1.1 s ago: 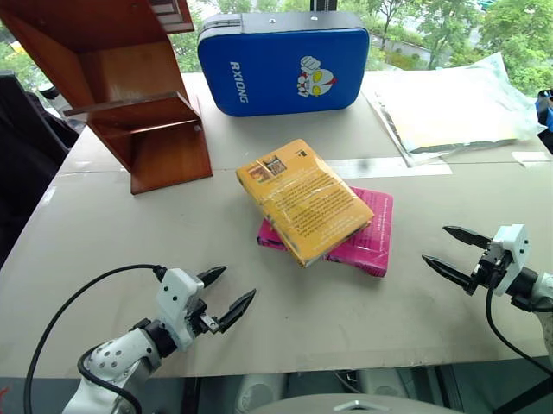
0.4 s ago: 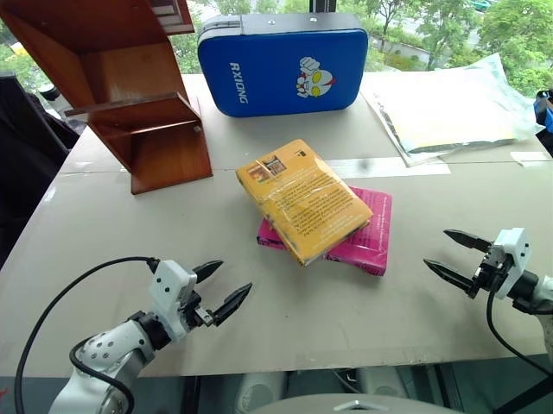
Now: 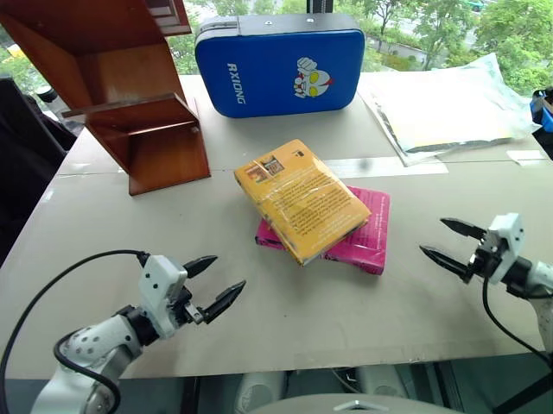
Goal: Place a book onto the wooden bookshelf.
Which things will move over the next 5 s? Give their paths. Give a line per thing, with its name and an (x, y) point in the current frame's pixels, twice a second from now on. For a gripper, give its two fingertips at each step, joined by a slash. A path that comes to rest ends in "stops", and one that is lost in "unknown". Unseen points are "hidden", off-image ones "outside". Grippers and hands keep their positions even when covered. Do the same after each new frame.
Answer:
yellow book: (304, 201) (293, 203) (280, 211) (280, 216) (284, 218) (289, 219) (289, 216) (274, 118) (229, 60) (168, 70) (125, 78)
left gripper: (218, 256)/(245, 280) (181, 229)/(201, 266) (167, 235)/(188, 273) (201, 237)/(211, 266) (242, 237)/(241, 256) (276, 231)/(266, 244) (282, 235)/(275, 242) (259, 158)/(261, 163) (211, 96)/(218, 103) (160, 80)/(164, 92) (121, 73)/(126, 90)
right gripper: (440, 219)/(419, 246) (353, 150)/(350, 155) (306, 169)/(305, 173) (339, 183)/(335, 202) (384, 198)/(376, 235) (412, 211)/(401, 262) (412, 210)/(400, 262) (409, 164)/(393, 210) (399, 123)/(378, 162) (387, 103)/(362, 137) (380, 90)/(351, 120)

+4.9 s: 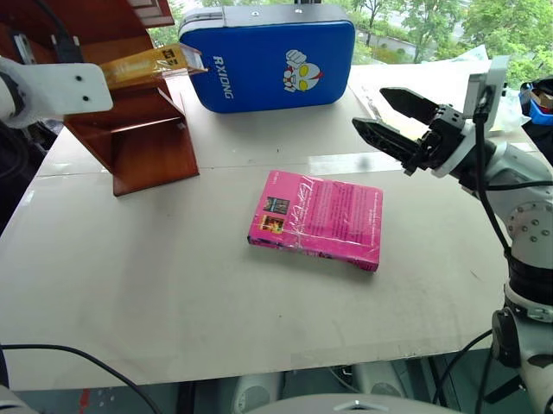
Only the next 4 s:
yellow book: (124, 78) (126, 81) (127, 84) (132, 84) (133, 83) (132, 82) (116, 85) (114, 86) (120, 85)
left gripper: (124, 72)/(126, 87) (113, 77)/(125, 104) (103, 81)/(124, 120) (130, 72)/(170, 103) (250, 104)/(302, 105) (234, 78)/(283, 81) (199, 73)/(249, 76) (204, 81)/(253, 86) (227, 112)/(276, 120)
right gripper: (380, 90)/(352, 120) (378, 91)/(350, 122) (375, 93)/(347, 124) (377, 94)/(350, 126) (386, 95)/(357, 127) (394, 90)/(362, 122) (392, 92)/(362, 124) (387, 94)/(361, 129) (389, 93)/(365, 129)

